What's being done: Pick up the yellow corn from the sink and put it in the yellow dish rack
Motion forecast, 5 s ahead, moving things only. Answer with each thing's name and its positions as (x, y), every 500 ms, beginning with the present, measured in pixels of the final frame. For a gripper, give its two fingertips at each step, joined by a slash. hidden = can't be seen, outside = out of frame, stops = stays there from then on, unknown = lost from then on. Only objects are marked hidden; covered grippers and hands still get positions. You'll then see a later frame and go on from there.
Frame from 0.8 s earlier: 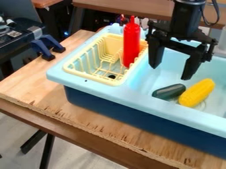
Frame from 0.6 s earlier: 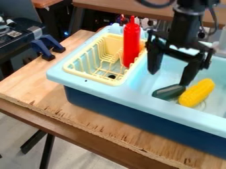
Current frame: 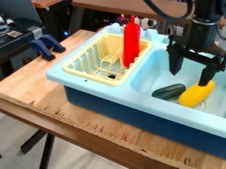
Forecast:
yellow corn cob: (197, 93) (197, 93) (197, 93) (198, 94) (197, 88) (181, 67) (151, 58) (119, 52) (100, 50) (100, 53) (98, 63)
dark green cucumber: (169, 92) (169, 92) (165, 91) (163, 92) stops
black robot gripper: (174, 74)/(202, 85) (179, 81)/(207, 91) (183, 90)/(210, 100) (187, 95)/(209, 104) (187, 88)/(209, 96) (172, 68)/(195, 76) (142, 59)/(164, 65) (110, 55)/(131, 60) (92, 52)/(112, 56) (91, 55)/(111, 59) (90, 64)/(109, 67)

